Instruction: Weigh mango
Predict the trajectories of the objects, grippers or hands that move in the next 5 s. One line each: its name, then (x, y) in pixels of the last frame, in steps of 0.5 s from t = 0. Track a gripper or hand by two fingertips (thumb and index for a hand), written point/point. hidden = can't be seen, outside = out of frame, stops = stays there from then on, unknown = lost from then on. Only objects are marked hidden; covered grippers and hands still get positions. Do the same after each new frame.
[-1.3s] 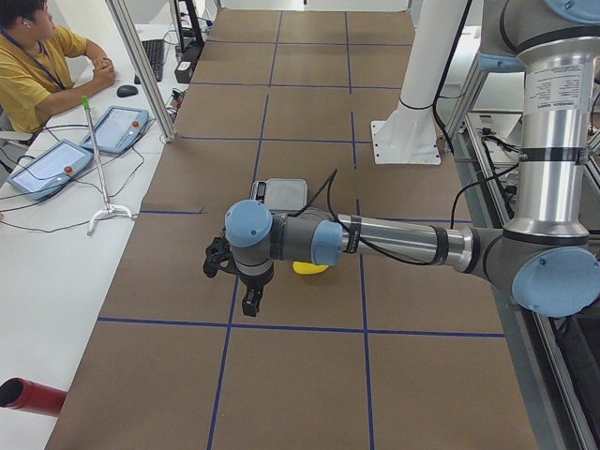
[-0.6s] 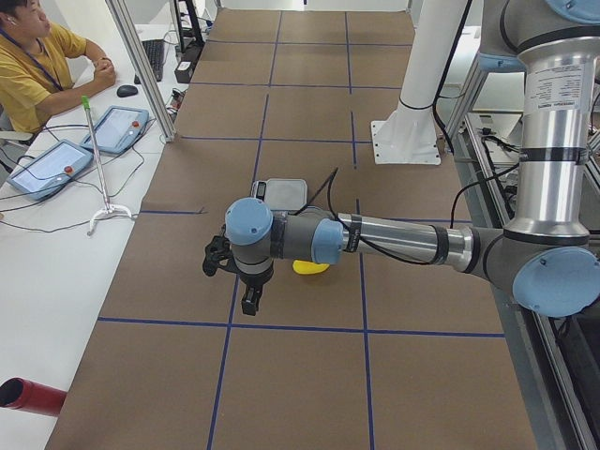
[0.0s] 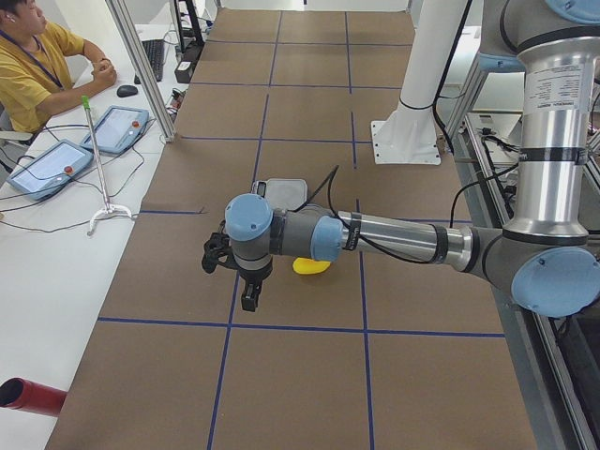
yellow mango: (312, 263) (312, 263) (313, 262) (313, 261) (314, 260) (315, 257) (309, 245) (295, 218) (288, 204) (283, 194) (278, 187)
black robot gripper: (248, 310)/(253, 301) (262, 271)/(264, 262) (278, 269)/(280, 258) (295, 272)/(296, 259) (310, 274)/(311, 259) (313, 271)/(314, 256) (308, 258)/(309, 243) (295, 230)/(295, 217) (286, 215)/(288, 202) (280, 204)/(282, 192) (271, 199)/(274, 188)
human hand on the left: (104, 66)/(114, 68) (104, 66)/(114, 68) (104, 66)/(114, 69) (105, 66)/(114, 69) (104, 66)/(114, 70) (95, 73)/(104, 77) (88, 77)/(98, 82) stops
human hand on the right: (97, 67)/(108, 71) (97, 67)/(108, 71) (97, 67)/(108, 71) (97, 67)/(108, 71) (97, 67)/(108, 72) (87, 73)/(100, 76) (80, 76)/(94, 79) (77, 77)/(89, 80) (76, 77)/(88, 80) (76, 77)/(88, 80) (70, 73)/(81, 75)

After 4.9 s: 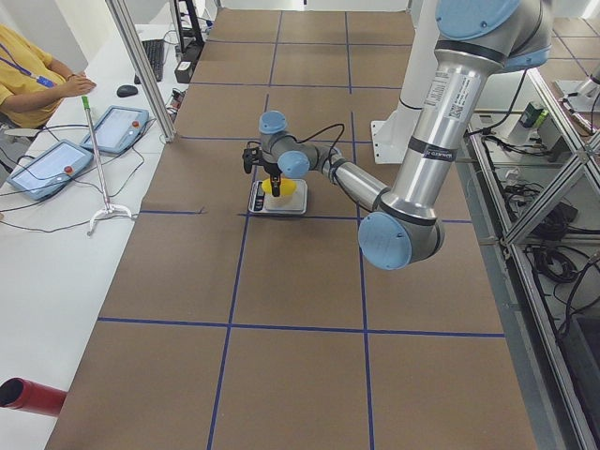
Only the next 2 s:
black robot gripper: (276, 196)/(277, 185) (255, 209)/(258, 199) (234, 222)/(238, 213) (235, 264)/(239, 255) (250, 311)/(255, 301)
human hand on the left: (85, 77)/(96, 83) outside outside outside (10, 62)/(6, 53)
human hand on the right: (76, 77)/(88, 80) (48, 58)/(53, 57) (19, 40)/(18, 35) (7, 40)/(0, 33) (9, 53)/(1, 46)

